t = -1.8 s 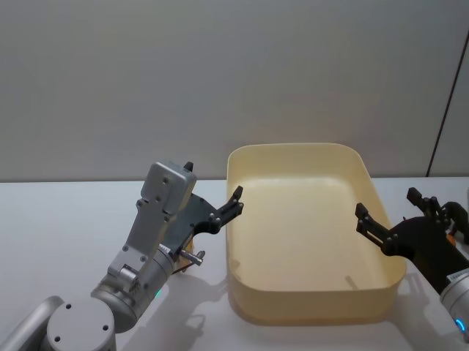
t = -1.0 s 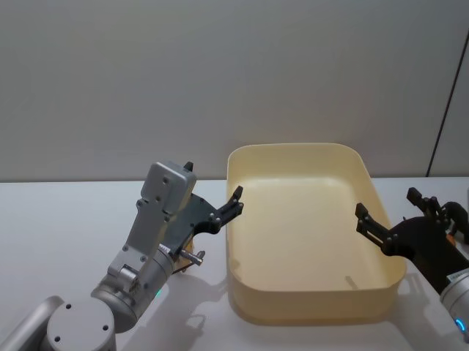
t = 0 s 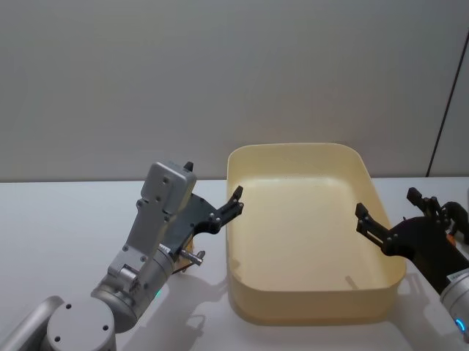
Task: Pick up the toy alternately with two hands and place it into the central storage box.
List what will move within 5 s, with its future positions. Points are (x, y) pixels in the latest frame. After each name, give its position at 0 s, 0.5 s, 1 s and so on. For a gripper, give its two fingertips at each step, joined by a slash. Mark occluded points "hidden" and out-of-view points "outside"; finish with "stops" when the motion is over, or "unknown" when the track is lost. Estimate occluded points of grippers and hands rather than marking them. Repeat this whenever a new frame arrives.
orange toy tiger: (432, 235) (432, 235) (432, 235) (432, 235) (432, 235) (432, 235) (432, 235) (430, 235) (428, 234) (432, 206) (428, 175)
robot's right gripper: (359, 208)/(408, 192) (359, 208)/(408, 192) (369, 205)/(418, 190) (408, 214)/(461, 202) (446, 238)/outside (434, 245)/outside (419, 243)/(467, 233) (414, 241)/(452, 233) (422, 239)/(439, 235) (425, 227)/(441, 223) (425, 178)/(442, 174)

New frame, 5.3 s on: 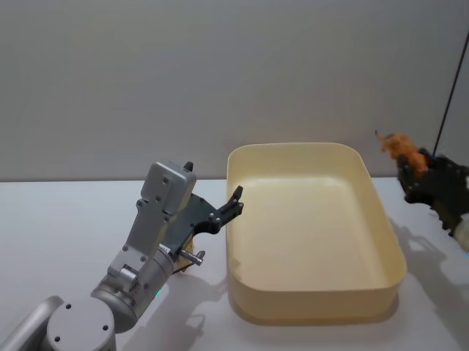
orange toy tiger: (404, 152) (342, 195) (337, 218) stops
black toy panther: (457, 221) hidden hidden (457, 221) (457, 221) (457, 221) (457, 221) (457, 221) (457, 221) (449, 219) (436, 192)
robot's right gripper: (401, 159)/(417, 153) (339, 157)/(359, 148) (328, 160)/(367, 142) (389, 165)/(436, 151) (449, 196)/outside (468, 213)/outside (453, 217)/outside (437, 224)/outside (436, 224)/(467, 218) (441, 221)/(456, 218) (426, 193)/(441, 189)

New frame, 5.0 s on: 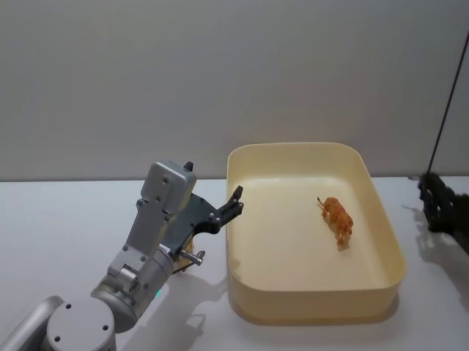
orange toy tiger: (337, 219) (337, 219) (333, 220) (323, 224) (312, 230) stops
black toy panther: (436, 192) (391, 149) (360, 185) (348, 211) (343, 209) stops
robot's left gripper: (189, 173)/(235, 196) (189, 173)/(235, 196) (189, 173)/(235, 196) (189, 173)/(235, 196) (189, 173)/(235, 196) (175, 185)/(222, 206) (155, 213)/(201, 232) (164, 227)/(205, 251) (162, 233)/(200, 256) (163, 235)/(200, 254) (164, 237)/(200, 254)
robot's right gripper: (426, 193)/(441, 189) (381, 154)/(396, 149) (341, 156)/(361, 149) (324, 160)/(363, 145) (356, 146)/(400, 134) (371, 142)/(416, 131) (375, 140)/(420, 130) stops

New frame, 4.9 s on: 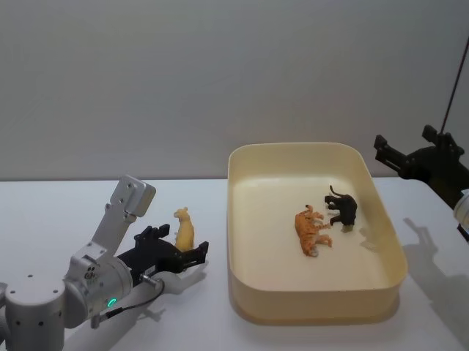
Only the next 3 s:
yellow toy animal: (185, 237) (183, 230) (182, 224) (190, 208) (211, 178) (233, 152) (252, 146)
robot's left gripper: (164, 237)/(201, 254) (167, 241)/(193, 252) (173, 244)/(185, 249) (175, 216)/(188, 221) (192, 178)/(204, 184) (228, 162)/(240, 169) (245, 156)/(259, 164)

